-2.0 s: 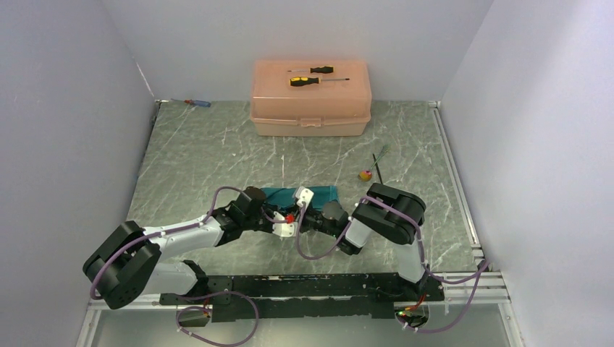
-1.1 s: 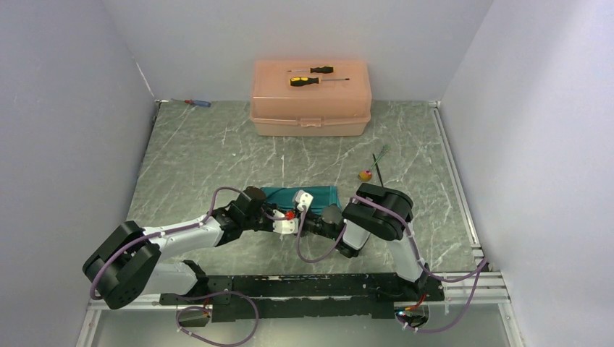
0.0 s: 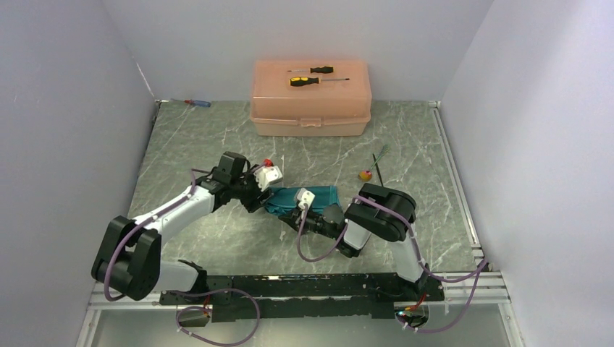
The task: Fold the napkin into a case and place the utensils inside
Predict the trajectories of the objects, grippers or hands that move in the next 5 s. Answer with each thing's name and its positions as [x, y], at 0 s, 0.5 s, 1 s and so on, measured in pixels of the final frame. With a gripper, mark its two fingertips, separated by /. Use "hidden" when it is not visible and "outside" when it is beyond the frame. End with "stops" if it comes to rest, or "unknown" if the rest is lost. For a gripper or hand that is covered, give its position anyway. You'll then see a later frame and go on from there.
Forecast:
robot's left gripper: [260, 190]/[266, 204] [267, 185]/[272, 197] [271, 188]/[274, 197] [272, 197]/[272, 197] [273, 196]/[273, 196] [273, 200]/[273, 200] [273, 199]/[273, 199] [272, 193]/[272, 193] [274, 192]/[274, 192] [273, 197]/[273, 197] [270, 205]/[270, 205]

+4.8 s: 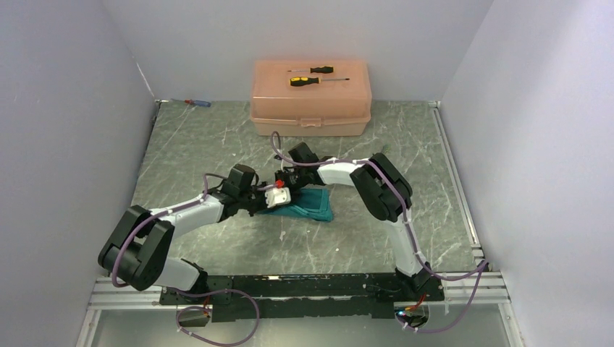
robot's right gripper: [271, 208]/[271, 208] [271, 209]/[272, 209] [274, 210]/[276, 210] [276, 210]/[276, 210] [275, 205]/[275, 205] [274, 207]/[275, 207] [275, 208]/[276, 208] [274, 207]/[274, 207] [271, 208]/[271, 208] [282, 196]/[287, 196] [303, 204]/[308, 199]

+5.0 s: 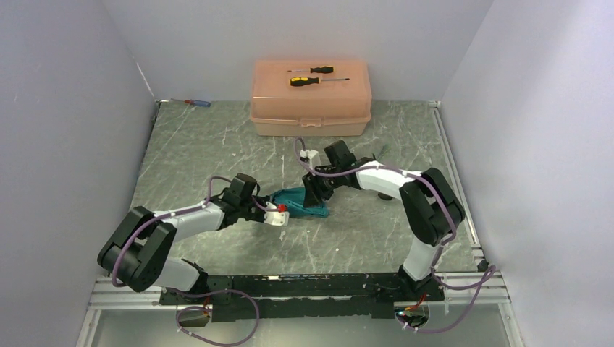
teal cloth napkin: [295, 202] [295, 202] [294, 204] [291, 205] [290, 204] [288, 204] [287, 204] stops
robot's left gripper: [268, 209]/[268, 209] [268, 209]/[268, 209] [267, 209]/[267, 209] [265, 209]/[265, 209] [264, 209]/[264, 209] [262, 211]/[262, 211] [262, 211]/[262, 211] [260, 207]/[260, 210] [269, 199]/[269, 203] [279, 217]/[278, 218] [280, 207]/[280, 207]
robot's right gripper: [304, 205]/[309, 199] [306, 213]/[315, 196] [299, 220]/[307, 200] [305, 221]/[311, 203] [308, 212]/[309, 209] [302, 207]/[303, 205] [303, 210]/[303, 208] stops

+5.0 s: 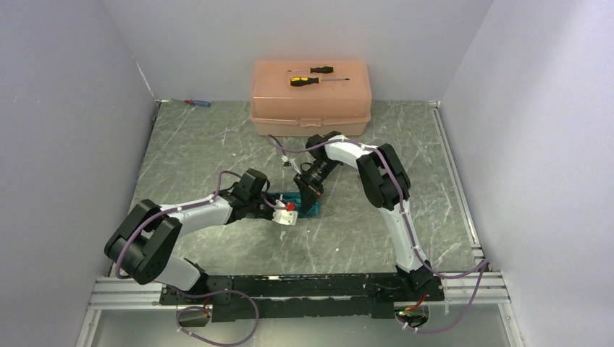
robot's left gripper: [280, 207]/[280, 207] [278, 208]/[278, 208] [278, 209]/[278, 209] [278, 209]/[278, 209] [281, 193]/[281, 194] [280, 192]/[280, 192] [286, 191]/[286, 191] [290, 197]/[290, 197] [291, 201]/[291, 201] [290, 200]/[290, 200] [294, 174]/[294, 174]
robot's right gripper: [303, 211]/[303, 211] [300, 209]/[301, 208] [300, 206]/[300, 205] [301, 201]/[302, 200] stops

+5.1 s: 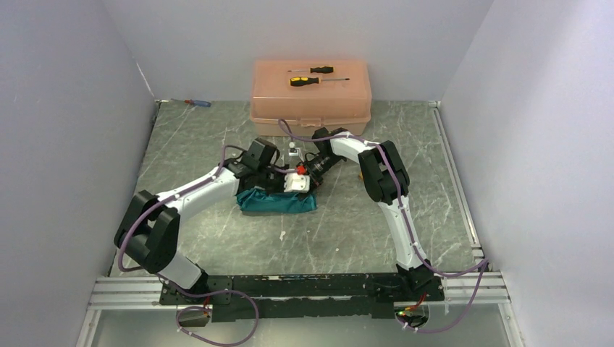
robot's left gripper: [291, 188]/[291, 188] [279, 210]/[279, 210] [285, 206]/[285, 206] [283, 205]/[283, 205] [277, 203]/[277, 203] [273, 200]/[273, 200] [264, 206]/[264, 206] stops
robot's right gripper: [300, 200]/[300, 199] [300, 201]/[300, 201] [300, 201]/[300, 201] [300, 201]/[300, 201] [300, 202]/[300, 202] [301, 202]/[301, 202] [301, 201]/[301, 201] [300, 193]/[306, 187] [309, 179]/[328, 168] [303, 185]/[303, 185] [283, 199]/[283, 199]

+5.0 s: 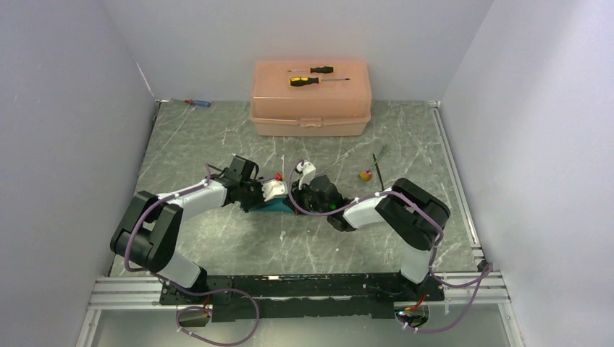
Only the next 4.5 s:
robot's left gripper: [261, 204]/[261, 204] [261, 204]/[261, 204] [261, 204]/[261, 204] [258, 203]/[258, 203] [250, 187]/[251, 189] [244, 187]/[247, 192] [244, 199]/[246, 202] [245, 197]/[245, 197] [247, 191]/[247, 191] [241, 182]/[241, 182]
robot's right gripper: [283, 201]/[283, 201] [292, 200]/[292, 200] [281, 195]/[281, 195] [273, 199]/[273, 199] [274, 199]/[274, 199] [274, 199]/[274, 199] [274, 198]/[274, 198] [273, 197]/[275, 196] [257, 194]/[263, 188] [259, 205]/[263, 190]

